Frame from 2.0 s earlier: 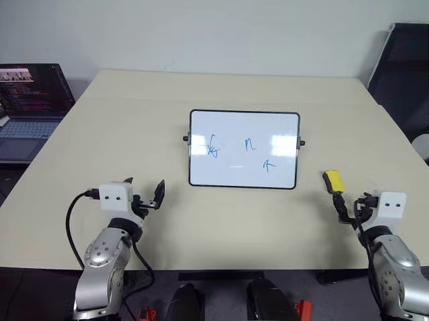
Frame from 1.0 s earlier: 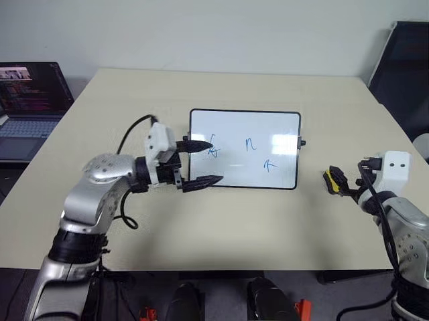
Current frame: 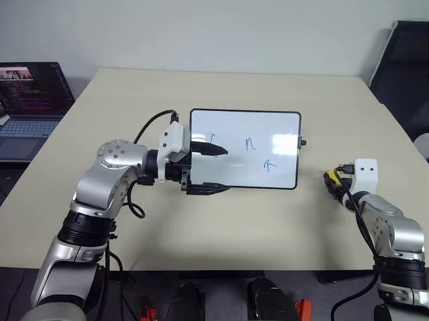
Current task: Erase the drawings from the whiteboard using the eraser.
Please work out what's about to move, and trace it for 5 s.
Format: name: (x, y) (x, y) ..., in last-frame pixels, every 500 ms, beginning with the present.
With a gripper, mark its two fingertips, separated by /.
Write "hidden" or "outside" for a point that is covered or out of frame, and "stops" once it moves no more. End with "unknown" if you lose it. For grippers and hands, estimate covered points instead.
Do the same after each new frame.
yellow and black eraser: (333, 182) (331, 183) (284, 175) (276, 160) (281, 165) (280, 173) (284, 171) (276, 175) (278, 172) (258, 142) (255, 156)
left gripper: (228, 152)/(231, 187) (210, 162)/(217, 193) (202, 177)/(211, 205) (207, 175)/(215, 203) (212, 173)/(221, 202) (213, 172)/(221, 201) (213, 172)/(221, 201) (187, 162)/(204, 184) (192, 152)/(212, 174) (201, 150)/(219, 174) (202, 159)/(219, 183)
right gripper: (324, 175)/(342, 174) (318, 177)/(337, 175) (271, 173)/(287, 168) (267, 162)/(280, 154) (273, 166)/(284, 159) (272, 174)/(284, 167) (275, 173)/(287, 165) (261, 173)/(278, 168) (263, 169)/(280, 165) (249, 142)/(261, 134) (247, 158)/(257, 149)

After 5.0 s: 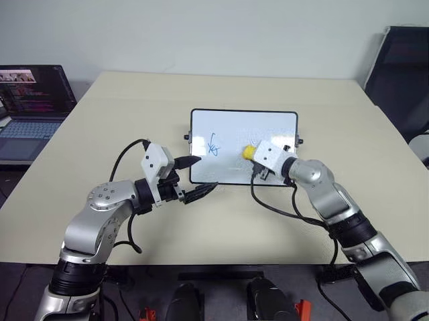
yellow and black eraser: (255, 156) (262, 156) (263, 149) (260, 148) (252, 170) (242, 162) (218, 134) (217, 152) (219, 156) (226, 148) (230, 148)
left gripper: (202, 159)/(219, 183) (202, 159)/(218, 183) (189, 156)/(207, 178) (172, 156)/(192, 175) (157, 160)/(179, 178) (158, 159)/(180, 176) (168, 162)/(188, 183) (163, 168)/(182, 187) (166, 168)/(185, 188) (169, 166)/(188, 186) (170, 165)/(189, 186)
right gripper: (247, 158)/(257, 149) (254, 159)/(264, 150) (252, 149)/(265, 142) (246, 147)/(262, 141) (237, 168)/(254, 163) (227, 161)/(243, 154) (210, 136)/(221, 128) (209, 155)/(217, 145) (212, 161)/(218, 150) (218, 152)/(225, 141) (223, 152)/(231, 141)

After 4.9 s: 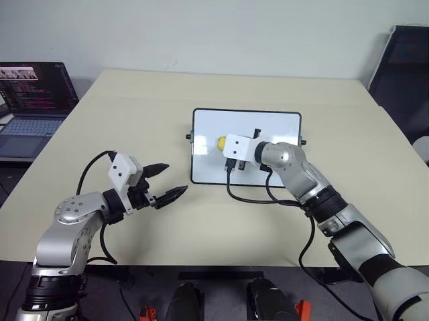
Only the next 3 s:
yellow and black eraser: (230, 146) (233, 156) (324, 181) (333, 177) stops
left gripper: (170, 165)/(188, 186) (174, 162)/(192, 184) (237, 159)/(245, 190) (280, 165)/(282, 197) (233, 158)/(245, 181) (187, 151)/(209, 166) (144, 150)/(175, 156)
right gripper: (223, 150)/(230, 139) (225, 160)/(233, 150) (310, 175)/(330, 173) (323, 171)/(340, 170) (316, 174)/(335, 170) (308, 176)/(330, 169) (312, 184)/(344, 182)

